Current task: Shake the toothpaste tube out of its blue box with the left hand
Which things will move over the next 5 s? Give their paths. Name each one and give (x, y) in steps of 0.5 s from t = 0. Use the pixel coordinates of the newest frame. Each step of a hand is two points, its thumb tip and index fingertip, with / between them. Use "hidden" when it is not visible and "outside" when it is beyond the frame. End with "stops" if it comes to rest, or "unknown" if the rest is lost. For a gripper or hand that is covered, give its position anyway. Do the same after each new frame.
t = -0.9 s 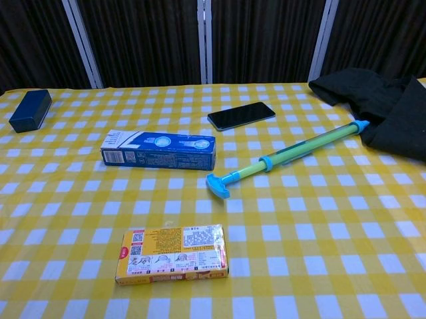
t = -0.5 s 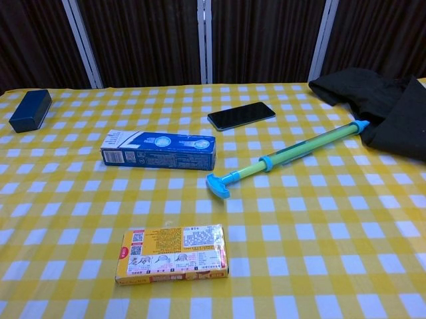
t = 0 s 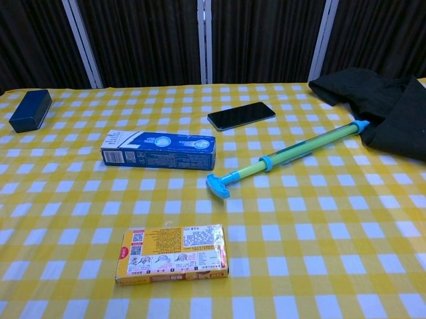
blue toothpaste box: (158, 150) (158, 150) (158, 150) (158, 150) (158, 150) (159, 151) (160, 133) (170, 95) (205, 45) (219, 29) (219, 18)
blue and silver toothpaste tube: hidden hidden hidden hidden hidden hidden hidden hidden hidden (185, 60) (183, 100)
five-fingered robot hand: outside outside (87, 124)/(118, 76) (141, 140)/(170, 101) (161, 160)/(186, 125) (170, 169)/(192, 136) (174, 144)/(191, 118) (186, 101)/(199, 76) (219, 42)/(223, 15) (233, 19)/(233, 1) (234, 8)/(233, 0)

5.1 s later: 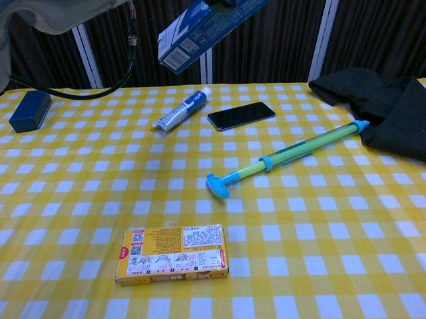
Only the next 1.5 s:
blue toothpaste box: (219, 16) (186, 88) (196, 137) (200, 156)
five-fingered robot hand: (234, 6)/(233, 0) (200, 92)/(212, 62) (155, 115)/(180, 61) outside

